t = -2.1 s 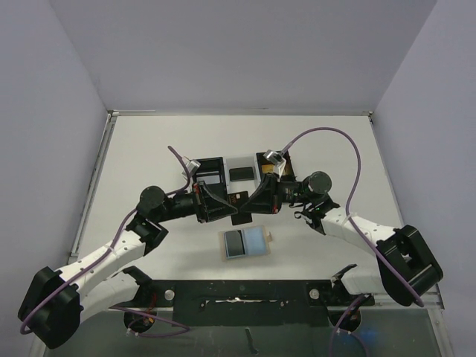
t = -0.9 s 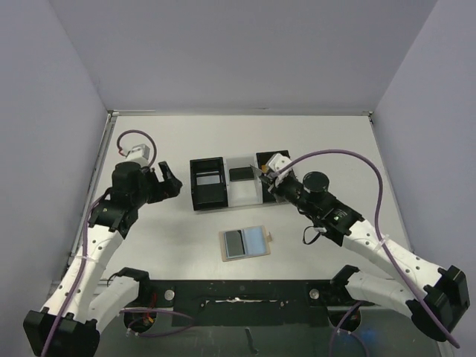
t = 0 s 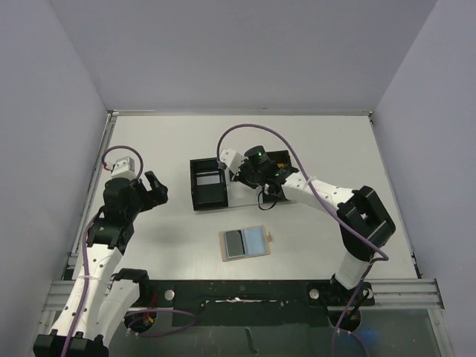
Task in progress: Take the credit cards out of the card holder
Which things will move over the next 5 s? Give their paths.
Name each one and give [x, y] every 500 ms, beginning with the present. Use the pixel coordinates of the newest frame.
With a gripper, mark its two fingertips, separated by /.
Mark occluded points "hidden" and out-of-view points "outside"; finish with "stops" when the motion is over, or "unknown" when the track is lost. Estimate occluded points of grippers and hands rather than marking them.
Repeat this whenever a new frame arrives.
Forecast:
robot's left gripper: [145, 194]/[166, 187] [144, 189]/[165, 184] [146, 189]/[167, 184] [148, 190]/[169, 185] [152, 191]/[172, 187] [160, 192]/[181, 189] [200, 223]/[210, 219] [215, 234]/[221, 232] [223, 240]/[227, 239] [230, 239]/[233, 238] [228, 241]/[232, 240]
robot's right gripper: [242, 175]/[242, 175] [242, 164]/[242, 164] [242, 168]/[243, 166] [242, 174]/[243, 164] [241, 178]/[244, 167] [244, 164]/[262, 147] [240, 214]/[255, 215] [238, 225]/[245, 227] [239, 233]/[244, 235] [240, 237]/[243, 238] [241, 238]/[244, 239]

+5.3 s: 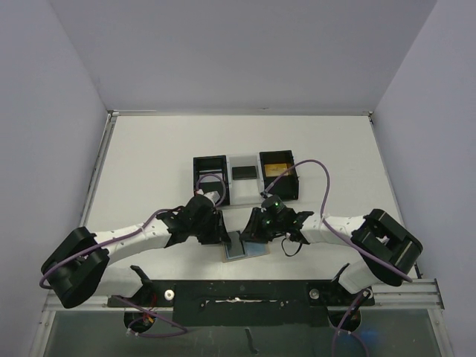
black credit card: [234, 243] [234, 243] [235, 243] [235, 243] [236, 242] [240, 242] stops
robot's left gripper: [225, 242]/[230, 241] [228, 243]/[232, 243] [229, 243]/[231, 243] [228, 243]/[230, 243] [228, 243]/[229, 243] [228, 243]/[229, 243] [229, 243]/[229, 243] [234, 234]/[239, 234] [236, 245]/[236, 245] stops
robot's right gripper: [240, 238]/[243, 239] [239, 239]/[242, 240] [240, 241]/[241, 241] [241, 239]/[242, 239] [243, 238]/[243, 238] [247, 239]/[247, 239] [252, 239]/[252, 239] [249, 240]/[249, 240] stops

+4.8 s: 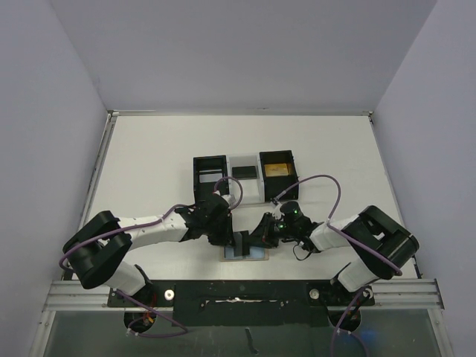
black credit card: [242, 243] [244, 243] [244, 243] [245, 242] [248, 238] [249, 236] [247, 237] [254, 223] [258, 204] hidden hidden
robot's left gripper: [236, 246]/[236, 246] [236, 246]/[236, 246] [236, 245]/[236, 245] [235, 245]/[235, 245] [234, 244]/[234, 244] [233, 243]/[233, 243] [233, 244]/[233, 244] [229, 237]/[233, 237] [197, 212]/[213, 210] [164, 197]/[183, 193] [163, 197]/[182, 193]
robot's right gripper: [245, 242]/[245, 242] [248, 242]/[250, 243] [244, 238]/[245, 239] [245, 240]/[245, 240] [250, 237]/[250, 237] [248, 237]/[248, 237] [246, 237]/[247, 238] [253, 228]/[253, 228] [259, 206]/[259, 206] [256, 180]/[256, 180] [249, 171]/[249, 171]

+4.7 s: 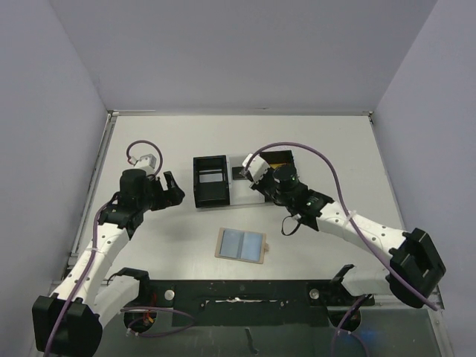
robot's right gripper: [255, 174]/[255, 174] [246, 170]/[246, 170] [242, 164]/[242, 164] [243, 165]/[243, 164] [243, 172]/[243, 166] [242, 175]/[243, 165] [242, 175]/[244, 163] [239, 159]/[246, 145] [255, 164]/[273, 165] [230, 229]/[250, 230] [223, 234]/[242, 233]

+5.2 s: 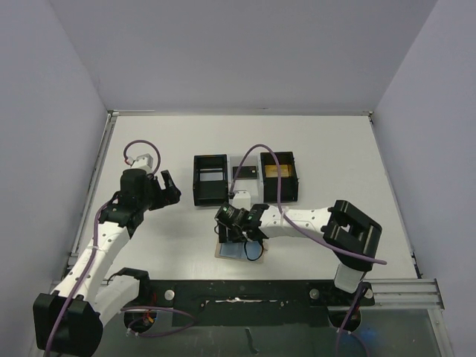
robot's left gripper: [160, 197]/[180, 192] [160, 198]/[180, 193] [168, 198]/[187, 194] [221, 225]/[233, 225] [225, 232]/[236, 231] [229, 234]/[238, 232] [232, 234]/[239, 231] [236, 236]/[243, 233] [256, 246]/[262, 244] [249, 235]/[257, 235] [186, 223]/[203, 215]
robot's right gripper: [224, 237]/[242, 237] [228, 236]/[237, 235] [234, 234]/[237, 234] [232, 234]/[234, 234] [232, 234]/[234, 234] [231, 233]/[235, 234] [230, 232]/[237, 234] [240, 231]/[251, 234] [267, 219]/[279, 225] [266, 213]/[279, 219] [232, 227]/[247, 229]

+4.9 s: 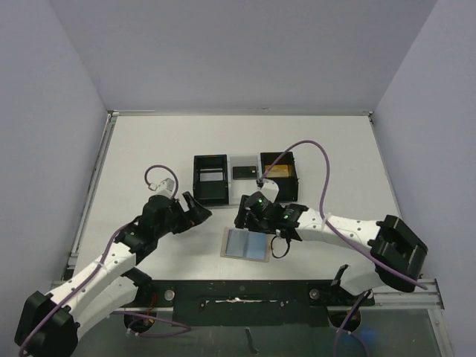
robot's left gripper: [195, 220]/[211, 213] [183, 229]/[201, 221] [184, 231]/[202, 222] [185, 230]/[202, 221] [185, 230]/[203, 221] [203, 229]/[214, 223] [226, 239]/[233, 236] [232, 243]/[236, 241] [216, 234]/[220, 232] [209, 233]/[214, 231] [207, 233]/[213, 230]
robot's right gripper: [236, 222]/[250, 224] [228, 230]/[245, 232] [230, 232]/[243, 232] [229, 235]/[247, 234] [230, 235]/[244, 234] [232, 233]/[241, 233] [233, 233]/[241, 233] [234, 233]/[243, 234] [238, 231]/[245, 232] [253, 237]/[262, 238] [262, 235]/[273, 236]

